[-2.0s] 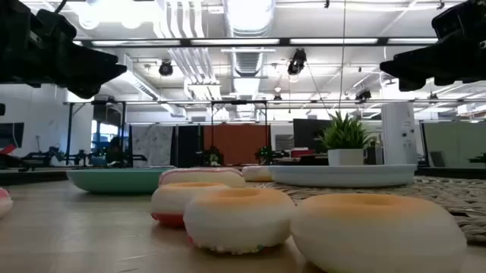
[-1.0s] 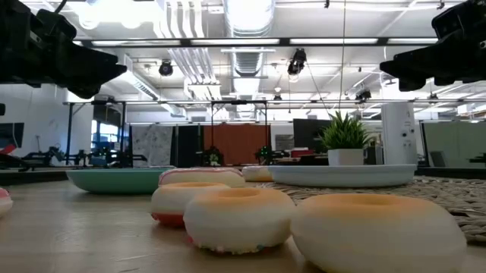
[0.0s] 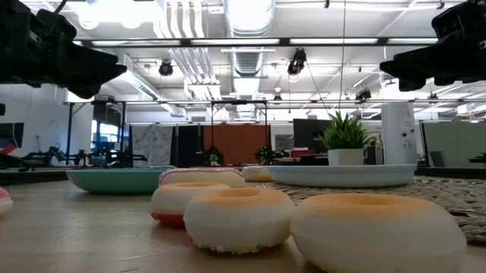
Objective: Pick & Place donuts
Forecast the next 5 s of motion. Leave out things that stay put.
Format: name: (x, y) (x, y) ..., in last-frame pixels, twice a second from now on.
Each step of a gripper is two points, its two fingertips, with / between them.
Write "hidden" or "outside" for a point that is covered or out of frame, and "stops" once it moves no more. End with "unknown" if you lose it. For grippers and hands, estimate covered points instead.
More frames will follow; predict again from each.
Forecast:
robot's right gripper: (392, 62)/(380, 68) (391, 48)/(379, 60) (376, 44)/(373, 64) (366, 53)/(365, 70) (381, 113)/(395, 119) (381, 151)/(399, 148) (381, 172)/(387, 163) (384, 170)/(389, 163) (384, 179)/(388, 171) (385, 180)/(386, 179) (373, 163)/(373, 163)

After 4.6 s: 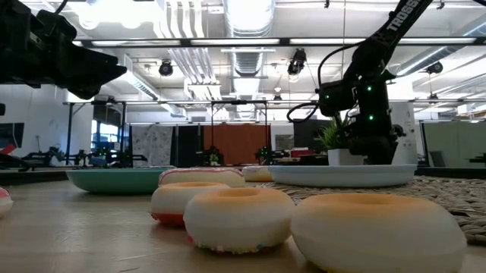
white-iced donut: hidden hidden (387, 136) (379, 157) (384, 162) (383, 160) (382, 159) (379, 159) hidden hidden hidden
robot's left gripper: (123, 75)/(117, 68) (123, 75)/(117, 69) (123, 75)/(117, 69) (123, 76)/(117, 69) (123, 76)/(117, 69) (123, 76)/(117, 69) (123, 74)/(117, 67) (122, 26)/(115, 9) (175, 85)/(177, 73) (216, 100)/(218, 90) (164, 87)/(162, 74)
robot's right gripper: (385, 180)/(385, 179) (371, 158)/(371, 158) (392, 139)/(392, 139) (387, 165)/(386, 165) (401, 167)/(391, 166) (415, 159)/(390, 161) (409, 160)/(388, 162) (405, 161)/(384, 162) (395, 162)/(374, 161) (393, 143)/(375, 144) (370, 129)/(346, 131)

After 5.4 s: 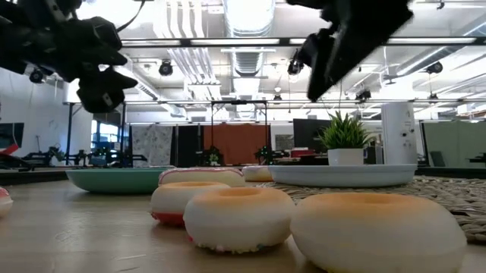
yellow-iced donut: (378, 234) (378, 234) (378, 234) (375, 234) (374, 232) (398, 195) (388, 115) (303, 47) (248, 17) (240, 21) (234, 26)
robot's left gripper: (135, 79)/(128, 62) (126, 80)/(118, 64) (127, 81)/(120, 65) (127, 81)/(120, 64) (127, 83)/(120, 66) (127, 83)/(120, 66) (132, 70)/(125, 51) (148, 35)/(143, 15) (170, 35)/(168, 17) (206, 21)/(210, 14) (220, 29)/(225, 23)
robot's right gripper: (331, 83)/(313, 98) (436, 62)/(371, 97) outside outside/(376, 162) outside/(373, 235) (424, 244)/(422, 243) (354, 110)/(354, 110) (271, 4)/(271, 5) (232, 10)/(232, 11) (228, 13)/(228, 15) (231, 22)/(231, 23)

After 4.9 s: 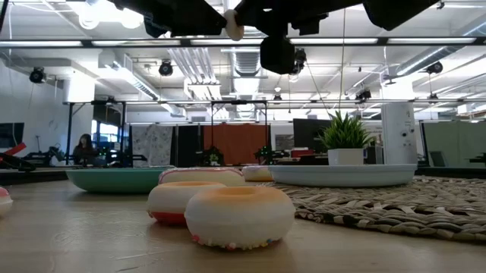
yellow-iced donut: (234, 25) (234, 28) (232, 27) (233, 31) (252, 71) (277, 110) (311, 147) (320, 164) hidden hidden hidden
robot's left gripper: (220, 29)/(225, 24) (227, 32)/(233, 26) (228, 35)/(233, 31) (231, 37)/(231, 37) (229, 68)/(229, 68) (282, 124)/(282, 124) (305, 156)/(305, 156) (305, 154)/(301, 167) (270, 104)/(270, 112) (178, 88)/(167, 75) outside
robot's right gripper: (230, 21)/(230, 22) (230, 23)/(230, 25) (228, 21)/(228, 24) (227, 2)/(228, 26) (294, 4)/(306, 31) outside/(337, 0) outside outside outside outside outside/(334, 10)

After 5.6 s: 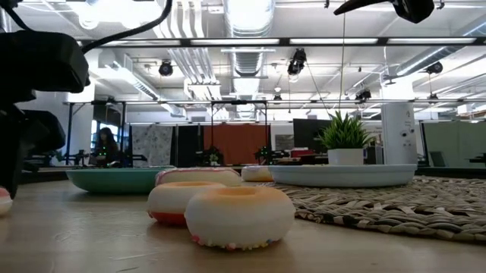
pink-iced donut: (0, 202) (8, 189) (77, 131) (256, 117) (294, 158) (293, 166) hidden hidden hidden hidden hidden
red-iced donut: (188, 203) (188, 203) (188, 203) (188, 203) (188, 203) (188, 203) (188, 203) (188, 203) (188, 203) (200, 195) (212, 183)
robot's left gripper: outside outside (112, 117)/(112, 117) (265, 116)/(265, 116) (296, 153)/(296, 153) (284, 154)/(288, 154) (240, 118)/(237, 114) (143, 109)/(112, 109) (178, 161)/(141, 171) (205, 207)/(186, 221) (214, 121)/(214, 121)
robot's right gripper: outside/(333, 13) outside/(333, 14) outside outside outside outside outside outside stops

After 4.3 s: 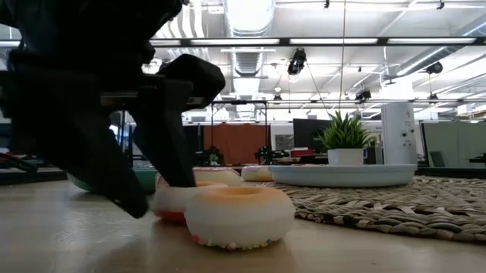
red-iced donut: (193, 202) (212, 183) hidden hidden hidden hidden hidden (236, 3) (318, 93) (328, 140) (345, 158)
robot's left gripper: (195, 201)/(162, 217) (212, 183)/(211, 183) (166, 8)/(166, 8) outside outside outside outside (230, 14)/(227, 7) (213, 53)/(205, 31) (185, 40)/(174, 19) (166, 67)/(158, 49)
robot's right gripper: outside outside outside outside outside outside outside outside (318, 89)/(318, 89) (328, 137)/(329, 137) (343, 163)/(344, 163)

